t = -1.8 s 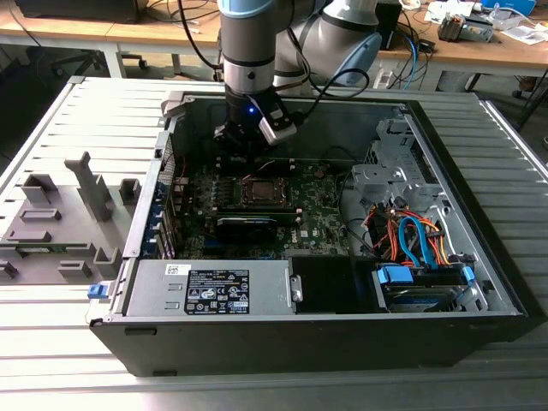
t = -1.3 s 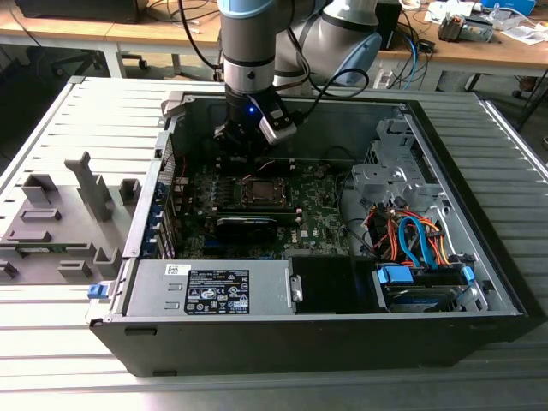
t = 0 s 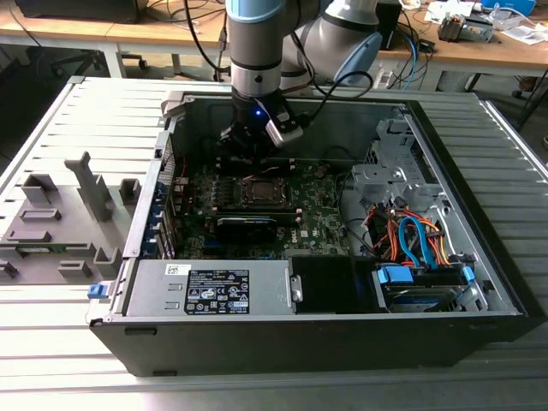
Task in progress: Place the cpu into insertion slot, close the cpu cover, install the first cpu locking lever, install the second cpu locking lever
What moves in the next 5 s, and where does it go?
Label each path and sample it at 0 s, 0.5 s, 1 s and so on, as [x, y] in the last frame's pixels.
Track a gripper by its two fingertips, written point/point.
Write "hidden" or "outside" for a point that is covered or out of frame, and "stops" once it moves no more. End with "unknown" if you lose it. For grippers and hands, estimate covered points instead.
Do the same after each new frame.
gripper: [256, 172]/[255, 172] [261, 173]/[260, 173] [263, 174]/[263, 174] [266, 175]/[265, 175] [268, 175]/[268, 176] [269, 177]/[268, 177] [269, 178]/[268, 178] [270, 178]/[270, 178] stops

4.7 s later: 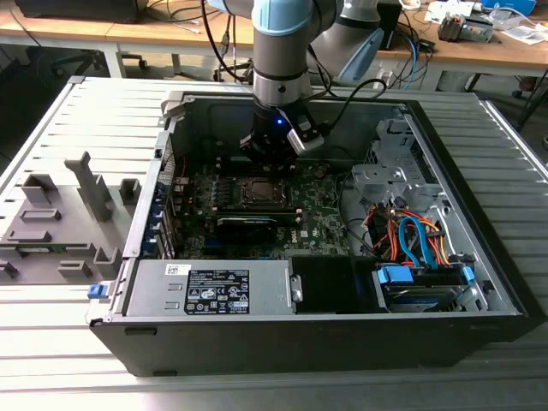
gripper: [272, 180]/[272, 180] [273, 174]/[273, 174] [273, 171]/[273, 171] [274, 175]/[273, 175] [274, 181]/[274, 181] [274, 183]/[274, 183] [275, 176]/[275, 176] [276, 166]/[276, 166] stops

